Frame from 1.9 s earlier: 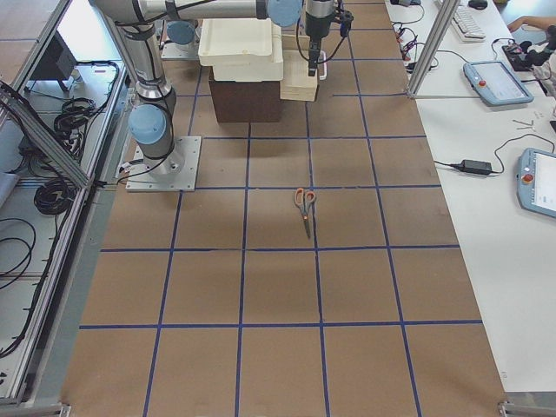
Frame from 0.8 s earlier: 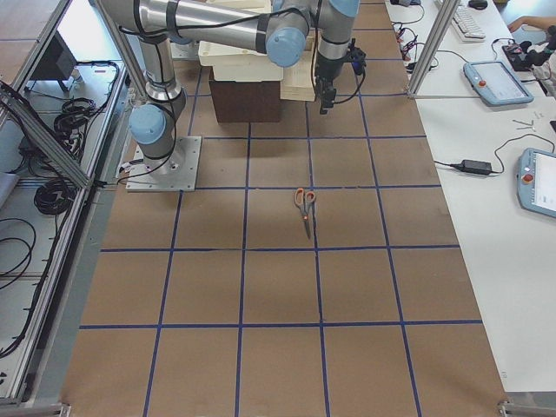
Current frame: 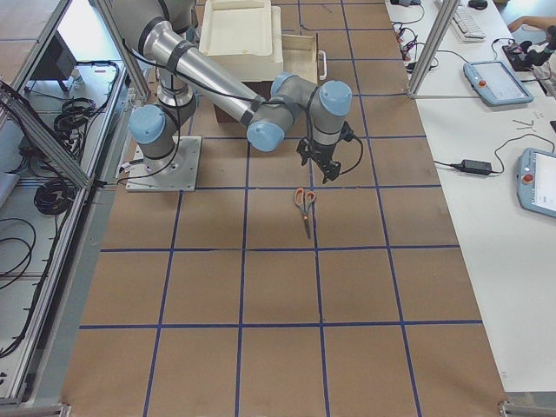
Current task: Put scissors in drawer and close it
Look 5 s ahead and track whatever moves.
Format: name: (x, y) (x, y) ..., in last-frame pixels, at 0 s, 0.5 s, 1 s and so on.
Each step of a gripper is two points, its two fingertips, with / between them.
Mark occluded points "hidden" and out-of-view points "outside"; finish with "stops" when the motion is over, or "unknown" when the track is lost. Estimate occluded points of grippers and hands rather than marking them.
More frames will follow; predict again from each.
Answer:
orange-handled scissors: (305, 208) (305, 208) (305, 208) (305, 208) (306, 209) (307, 209) (309, 210) (314, 197) (323, 169) (331, 124) (329, 82)
robot's right gripper: (305, 165)/(324, 181) (296, 191)/(320, 198) (296, 202)/(320, 202) (295, 206)/(320, 204) (295, 209)/(318, 207) (299, 212)/(316, 211) (302, 213)/(312, 212) (309, 211)/(317, 211) (319, 184)/(327, 184) (330, 125)/(339, 125) (323, 76)/(332, 76)

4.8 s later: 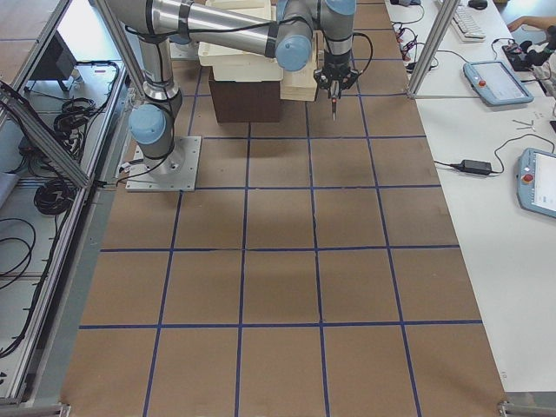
orange-handled scissors: (334, 93) (322, 68) (311, 46) (310, 49) (307, 53) (304, 57) (301, 59) (300, 64) stops
robot's right gripper: (330, 95)/(339, 95) (314, 61)/(322, 61) (308, 50)/(316, 50) (307, 52)/(314, 52) (303, 55)/(310, 55) (300, 56)/(307, 57) (297, 58)/(304, 59) (296, 60)/(303, 61) (294, 54)/(310, 56) (305, 45)/(324, 48) (313, 53)/(328, 64)

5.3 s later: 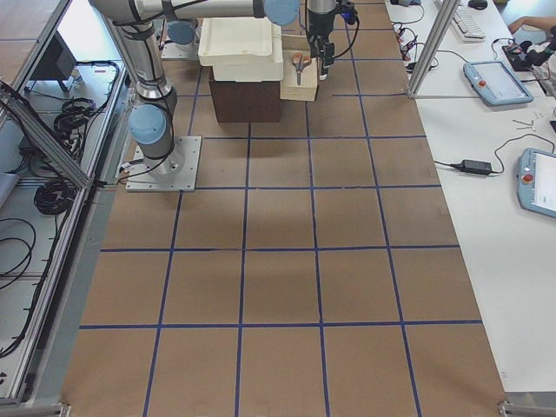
wooden drawer with white handle: (300, 68) (300, 68) (300, 68) (300, 68) (300, 68) (300, 68) (299, 67) (296, 67) (290, 67) (285, 67) (280, 67)
robot's left gripper: outside (316, 2)/(317, 12) (334, 18)/(335, 26) (336, 31)/(337, 39) (329, 36)/(329, 44) (322, 39)/(323, 47) (318, 36)/(318, 45) (313, 36)/(314, 44) (308, 34)/(308, 42) (302, 34)/(303, 42) (298, 35)/(299, 43)
robot's right gripper: (314, 58)/(324, 73) (306, 47)/(309, 65) (307, 50)/(308, 68) (305, 52)/(307, 70) stops

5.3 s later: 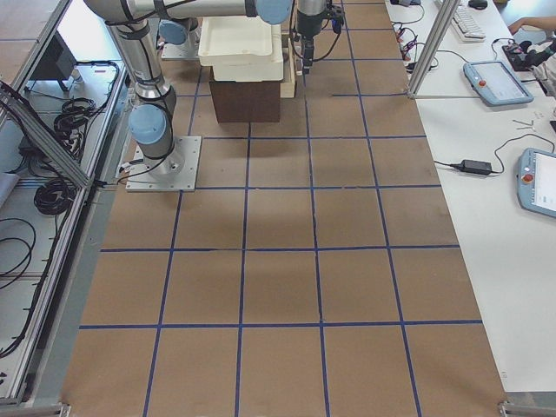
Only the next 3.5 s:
robot's left gripper: (295, 34)/(297, 42) (290, 31)/(292, 40) (289, 31)/(290, 40) (287, 31)/(288, 40) (289, 30)/(290, 38) (304, 16)/(305, 26) outside outside

